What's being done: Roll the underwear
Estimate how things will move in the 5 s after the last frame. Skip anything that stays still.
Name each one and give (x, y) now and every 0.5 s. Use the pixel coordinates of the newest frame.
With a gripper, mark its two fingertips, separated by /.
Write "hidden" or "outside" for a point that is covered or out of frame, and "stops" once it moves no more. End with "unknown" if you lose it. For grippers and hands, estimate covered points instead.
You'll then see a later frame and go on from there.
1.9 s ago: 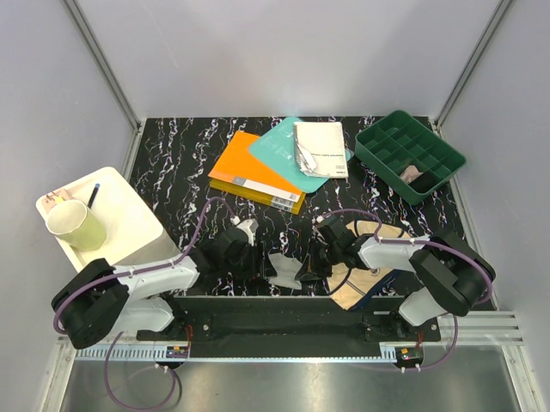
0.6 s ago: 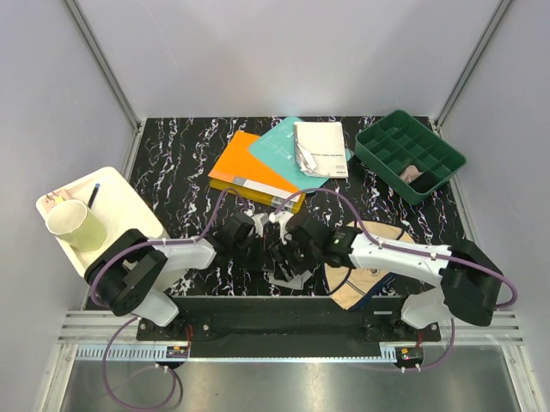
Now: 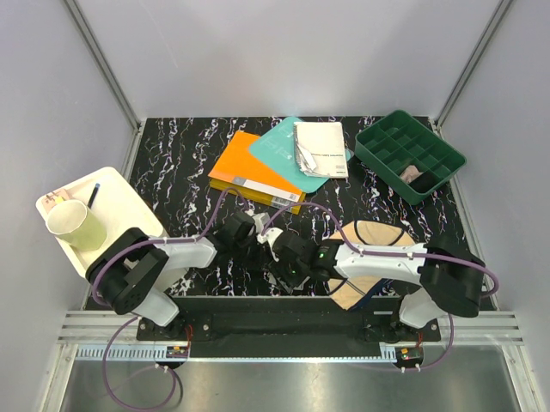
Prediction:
grey underwear: (286, 276) (285, 276) (284, 277) (283, 277) (282, 278) (281, 278) (282, 277) (280, 275) (278, 274) stops
robot's left gripper: (277, 269)/(277, 269) (277, 269)/(277, 269) (269, 267)/(275, 266) (253, 260)/(265, 260) (261, 265)/(273, 267) (264, 273)/(273, 275) (270, 276)/(270, 276) (269, 274)/(269, 274) stops
robot's right gripper: (279, 286)/(286, 278) (281, 286)/(288, 279) (280, 282)/(280, 282) (279, 283)/(279, 283) (277, 284)/(277, 284) (278, 283)/(278, 283) (277, 273)/(286, 274) (288, 267)/(298, 262) (283, 277)/(293, 267) (285, 282)/(289, 278) (279, 281)/(279, 281)

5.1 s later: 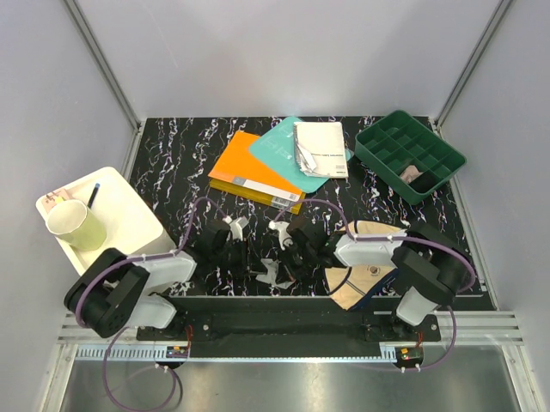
grey underwear: (274, 274) (272, 272) (272, 271) (274, 273) (277, 276) (278, 280) (278, 282) (278, 285) (283, 279) (308, 241) (355, 183)
robot's left gripper: (263, 272)/(268, 271) (251, 267)/(262, 267) (251, 263)/(265, 263) (262, 267)/(264, 267) (267, 270)/(267, 270) (268, 273)/(269, 273) (269, 272)/(269, 273) (268, 273)/(269, 273) (260, 264)/(272, 265) (226, 225)/(251, 223) (209, 203)/(237, 202)
robot's right gripper: (278, 281)/(278, 281) (277, 278)/(277, 278) (277, 279)/(277, 279) (278, 279)/(278, 279) (283, 265)/(296, 261) (273, 261)/(284, 254) (266, 280)/(274, 270) (272, 280)/(274, 278) (277, 280)/(277, 280) (300, 239)/(300, 239) (367, 164)/(367, 164)

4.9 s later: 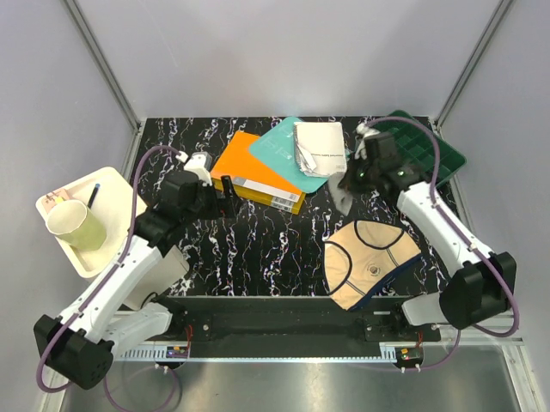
grey underwear: (340, 193) (389, 157) (416, 153) (431, 157) (438, 164) stops
robot's left gripper: (213, 202)/(241, 201) (204, 207)/(233, 206) (194, 209)/(225, 208) (192, 200)/(223, 201) (199, 181)/(229, 182) (201, 180)/(231, 182) (201, 180)/(231, 181) (200, 179)/(230, 180) (198, 181)/(228, 182) (203, 181)/(233, 183) (249, 199)/(274, 204)
robot's right gripper: (342, 186)/(342, 186) (398, 146)/(398, 146) (437, 147)/(437, 147) (439, 150)/(439, 150) (449, 159)/(449, 159) (448, 164)/(448, 164) (442, 173)/(442, 173) (438, 165)/(446, 169) (435, 152)/(448, 159) (434, 130)/(450, 138) (355, 167)/(370, 172)

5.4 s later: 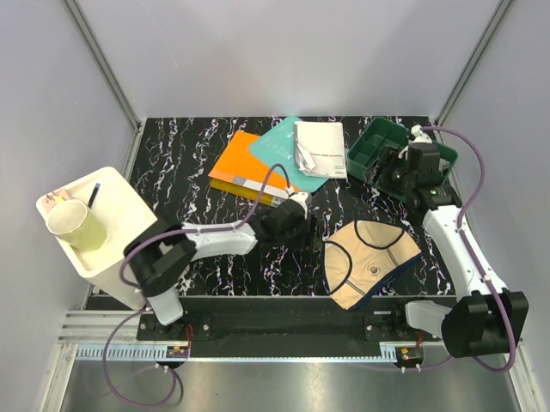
beige underwear with navy trim: (367, 262) (367, 262) (368, 262) (347, 249) (334, 240) stops
robot's left gripper: (302, 241)/(320, 244) (320, 240)/(336, 242) (328, 246)/(329, 246) (303, 228)/(303, 228) (292, 218)/(292, 218) (274, 216)/(293, 216) (264, 237)/(284, 235) (269, 246)/(289, 244) (269, 250)/(288, 248) (273, 253)/(289, 252) (272, 259)/(286, 257)
robot's right gripper: (365, 173)/(381, 179) (365, 178)/(381, 184) (365, 178)/(382, 185) (356, 193)/(371, 198) (329, 226)/(342, 228) (298, 260)/(309, 254) (294, 277)/(305, 270) (295, 277)/(304, 271) (299, 278)/(308, 274) (300, 283)/(309, 280) (301, 278)/(301, 278)

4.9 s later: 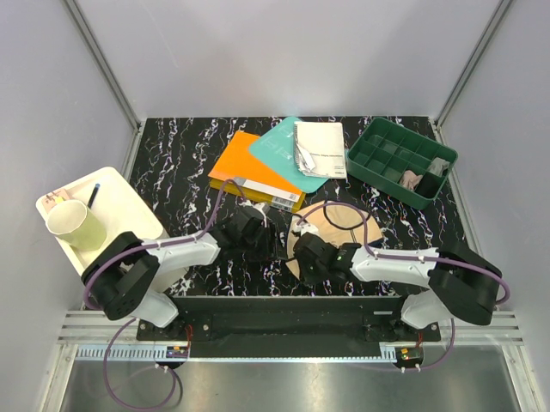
beige underwear with navy trim: (330, 239) (328, 239) (327, 239) (325, 240) (317, 242) (318, 244) (328, 245) (336, 246) (342, 246) (346, 245) (347, 245)
robot's left gripper: (272, 258)/(287, 256) (275, 263)/(286, 261) (282, 262)/(287, 261) (285, 260)/(285, 260) (271, 252)/(271, 252) (287, 240)/(287, 240) (327, 237)/(327, 237) (350, 239)/(350, 239) (360, 240)/(360, 240) (367, 239)/(367, 239) (353, 227)/(367, 232)
robot's right gripper: (302, 279)/(303, 278) (298, 277)/(298, 277) (298, 277)/(298, 277) (296, 279)/(296, 279) (275, 273)/(275, 273) (289, 260)/(289, 260) (326, 259)/(326, 259) (351, 260)/(351, 260) (357, 260)/(357, 260) (355, 253)/(376, 262) (365, 229)/(388, 242)

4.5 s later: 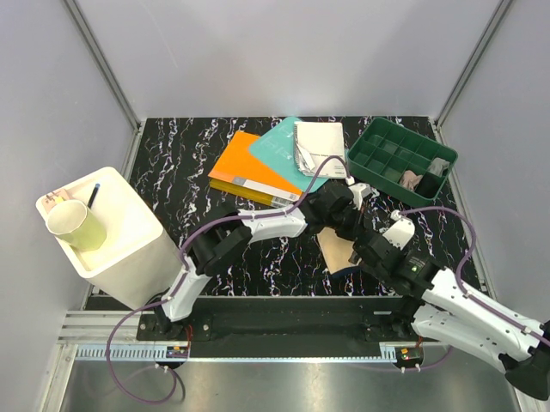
beige underwear with navy trim: (346, 245) (347, 245) (347, 245) (347, 245) (335, 244) (324, 244) (321, 245) (321, 245) (321, 245) (322, 249) (324, 250)
robot's left gripper: (367, 239)/(367, 239) (353, 227)/(367, 232) (314, 223)/(328, 225) (309, 230)/(320, 231) (295, 221)/(306, 221) (271, 218)/(282, 217) (281, 236)/(293, 239) (304, 247)/(316, 253) (315, 254)/(326, 260) (313, 255)/(323, 260) (309, 253)/(319, 257)
robot's right gripper: (355, 253)/(376, 262) (365, 229)/(388, 242) (363, 224)/(382, 239) (361, 233)/(379, 248) (362, 242)/(369, 248) (339, 260)/(341, 261) (342, 248)/(348, 252) (338, 253)/(343, 256) (339, 257)/(339, 257) (342, 259)/(342, 259) (347, 268)/(347, 268)

